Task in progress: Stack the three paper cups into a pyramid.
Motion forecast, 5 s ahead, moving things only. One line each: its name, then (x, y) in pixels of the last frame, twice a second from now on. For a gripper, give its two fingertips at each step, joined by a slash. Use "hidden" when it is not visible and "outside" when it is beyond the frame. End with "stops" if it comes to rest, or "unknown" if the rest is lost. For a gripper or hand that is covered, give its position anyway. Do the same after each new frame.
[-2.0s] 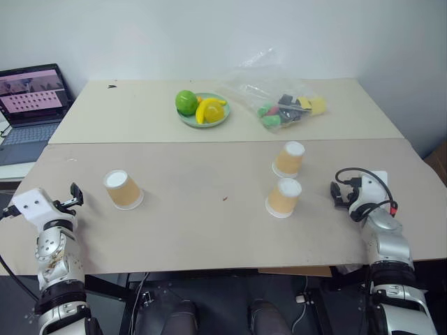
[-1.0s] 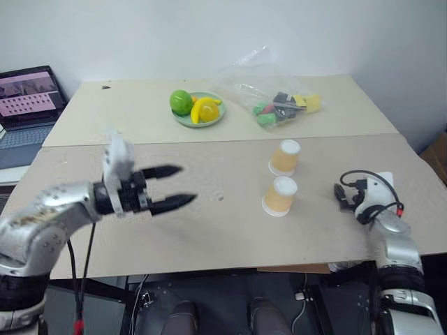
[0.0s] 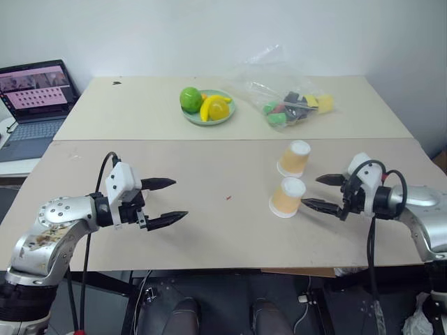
brown paper cup: (287, 198) (282, 198) (282, 198) (273, 187) (213, 181) (198, 188) (205, 192) stops
brown paper cup: (294, 159) (290, 158) (290, 158) (288, 158) (288, 158) (288, 158) (288, 158) (288, 158) (288, 158) (288, 156) (287, 152)
left gripper: (177, 181)/(189, 212) (173, 177)/(186, 207) (171, 175)/(185, 205) (170, 178)/(185, 207) (168, 178)/(184, 207) (166, 181)/(183, 209) (168, 180)/(185, 208) (168, 177)/(186, 204) (174, 171)/(191, 200) stops
right gripper: (300, 200)/(315, 179) (283, 202)/(295, 179) (277, 198)/(289, 175) (270, 187)/(283, 166) (210, 182)/(214, 158) (193, 191)/(194, 165) (205, 179)/(206, 153) (274, 164)/(294, 155) (286, 155)/(310, 151) (281, 148)/(305, 145) (277, 141)/(301, 140)

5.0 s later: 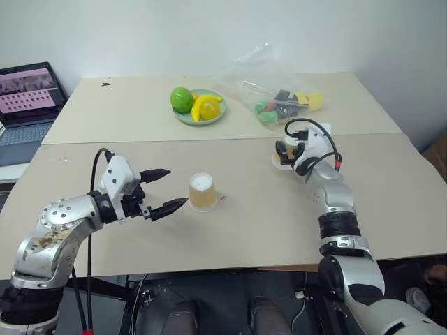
brown paper cup: (287, 152) (286, 144) (254, 196) (243, 196) (228, 191) (229, 192) (229, 192) (232, 192) (237, 192) stops
brown paper cup: (119, 191) (119, 191) (119, 191) (119, 191) (119, 191) (119, 191) (119, 191) hidden (128, 187) stops
left gripper: (171, 171)/(189, 198) (171, 171)/(189, 198) (173, 172)/(191, 200) (174, 173)/(191, 200) (172, 173)/(190, 200) (172, 172)/(190, 200) (172, 170)/(191, 198) (158, 157)/(184, 176) (113, 177)/(147, 174) (105, 174)/(136, 170) (103, 173)/(135, 169)
right gripper: (277, 141)/(301, 140) (277, 133)/(298, 128) (248, 198)/(261, 173) (236, 199)/(245, 176) (220, 194)/(228, 171) (220, 200)/(228, 171) (219, 187)/(224, 162) (226, 174)/(234, 146) (253, 168)/(268, 143) (266, 162)/(284, 138) (267, 165)/(285, 141)

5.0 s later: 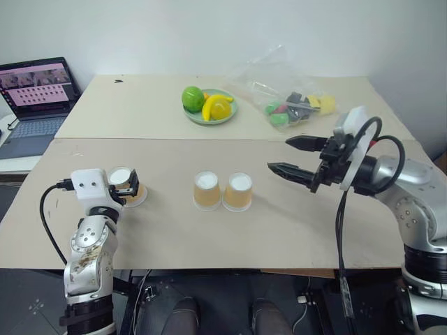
brown paper cup: (128, 187) (128, 187) (126, 187) (126, 187) (126, 187) (126, 187) (126, 187) (131, 176) (152, 123) (210, 132) (220, 156)
left gripper: (103, 173)/(135, 169) (105, 174)/(136, 170) (105, 173)/(134, 169) (104, 158)/(134, 156) (104, 156)/(134, 156) (105, 166)/(135, 165) (106, 168)/(135, 167) (113, 157)/(138, 157) (138, 99)/(162, 105) (217, 102)/(223, 117) (234, 132)/(235, 149)
right gripper: (267, 165)/(285, 141) (256, 193)/(267, 163) (258, 190)/(268, 161) (259, 188)/(271, 161) (258, 186)/(272, 159) (258, 186)/(272, 159) (258, 186)/(272, 159) (258, 185)/(271, 159) (253, 182)/(268, 157) (258, 189)/(277, 166) (263, 188)/(284, 167)

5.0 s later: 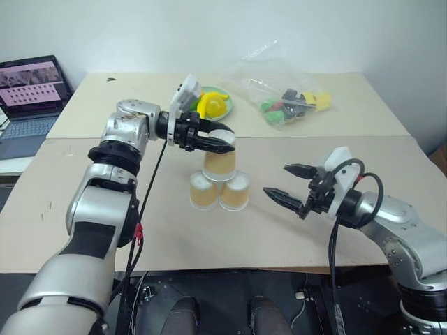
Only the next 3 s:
brown paper cup: (220, 156) (223, 161) (223, 163) stops
left gripper: (234, 132)/(235, 149) (237, 138)/(239, 155) (234, 140)/(236, 165) (231, 139)/(234, 168) (231, 134)/(231, 158) (228, 122)/(230, 145) (213, 87)/(223, 106)

